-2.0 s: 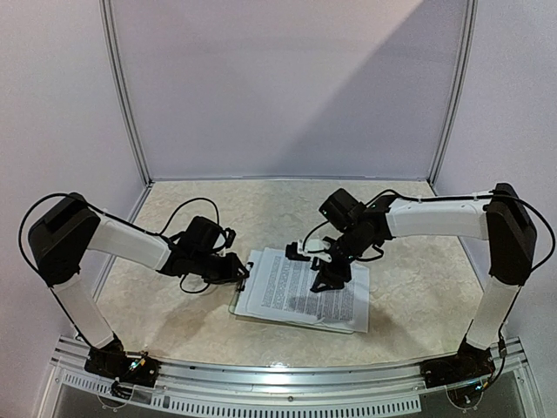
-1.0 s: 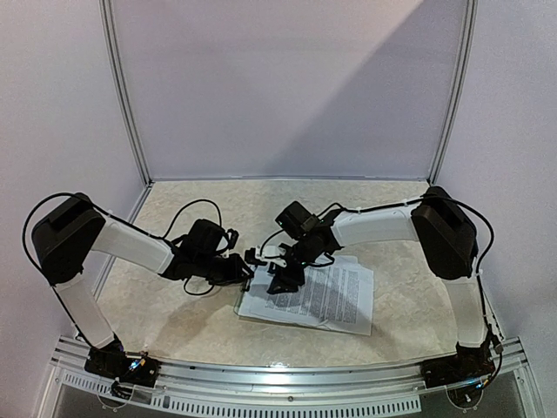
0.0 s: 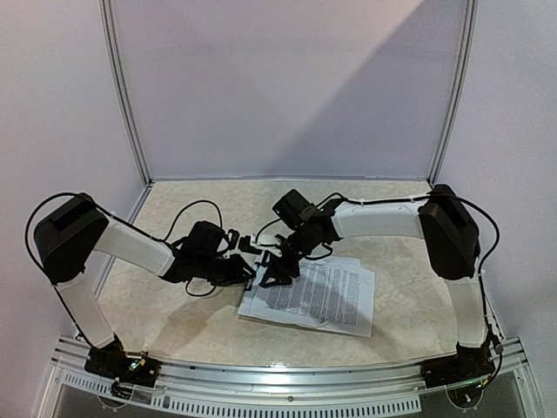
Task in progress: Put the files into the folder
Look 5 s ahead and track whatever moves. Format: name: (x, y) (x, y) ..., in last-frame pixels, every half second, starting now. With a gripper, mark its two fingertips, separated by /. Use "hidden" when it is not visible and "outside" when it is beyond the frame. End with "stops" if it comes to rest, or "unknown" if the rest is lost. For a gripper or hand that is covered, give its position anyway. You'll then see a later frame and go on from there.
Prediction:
robot's right gripper: (262, 287)/(263, 267) (334, 269)/(344, 252) (369, 285)/(383, 283) (369, 290)/(385, 293) (359, 279)/(373, 285) (358, 276)/(372, 282) (346, 248)/(357, 243) (287, 275)/(290, 265) (266, 282)/(269, 276) (259, 278)/(262, 275) (258, 264)/(262, 261)

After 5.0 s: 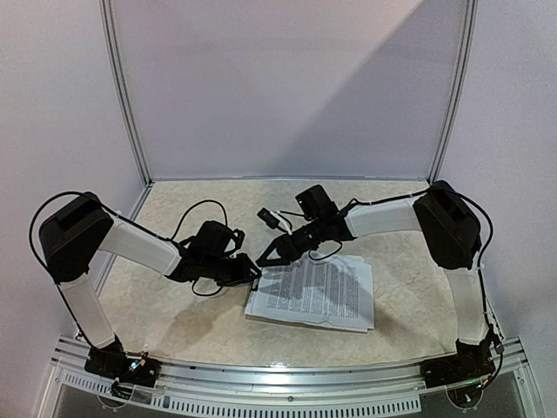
robot's right gripper: (258, 265)/(262, 263) (322, 269)/(334, 264) (368, 296)/(386, 294) (351, 292)/(368, 293) (358, 291)/(376, 290) (355, 288)/(364, 282) (312, 344)/(312, 335) (307, 333)/(308, 325) (303, 329)/(305, 320) (270, 326)/(271, 317) (264, 328)/(267, 316)

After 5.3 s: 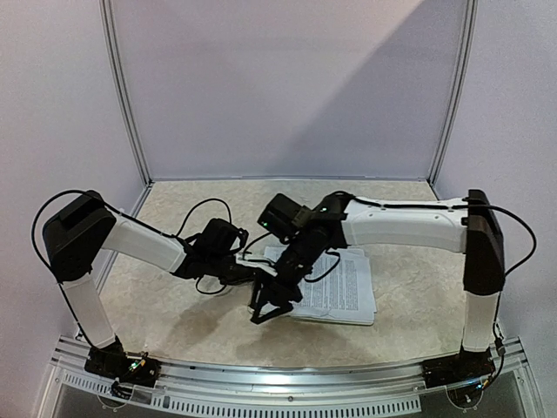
translucent clipboard folder with black clip: (312, 286) (312, 286) (312, 286) (311, 288) (311, 289) (311, 287) (312, 287) (313, 288) (313, 288) (315, 283) (318, 276)
robot's left gripper: (257, 276)/(263, 274) (257, 276)/(263, 275) (257, 276)/(263, 275) (257, 276)/(263, 275) (257, 276)/(263, 275) (257, 276)/(263, 275) (256, 277)/(265, 274) (244, 261)/(263, 260) (251, 247)/(268, 255) (266, 326)/(276, 337) (273, 300)/(288, 306)
robot's right gripper: (257, 321)/(255, 307) (364, 287)/(376, 279) (368, 305)/(382, 299) (358, 317)/(372, 312) (357, 301)/(372, 296) (354, 296)/(369, 290) (360, 283)/(375, 274) (377, 257)/(393, 250) (389, 255)/(406, 247) (384, 254)/(399, 245) (351, 249)/(362, 242)

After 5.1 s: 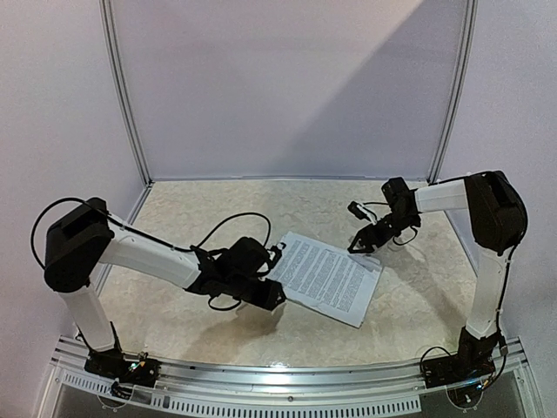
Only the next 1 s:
stack of printed white papers: (321, 276) (314, 277) (306, 279)
translucent clipboard folder with black clip: (319, 275) (312, 276) (306, 278)
robot's left gripper: (268, 293)/(284, 298) (269, 252)/(284, 254) (260, 254)/(276, 256)
robot's right gripper: (349, 252)/(360, 245) (344, 278)/(352, 272) (344, 281)/(352, 276)

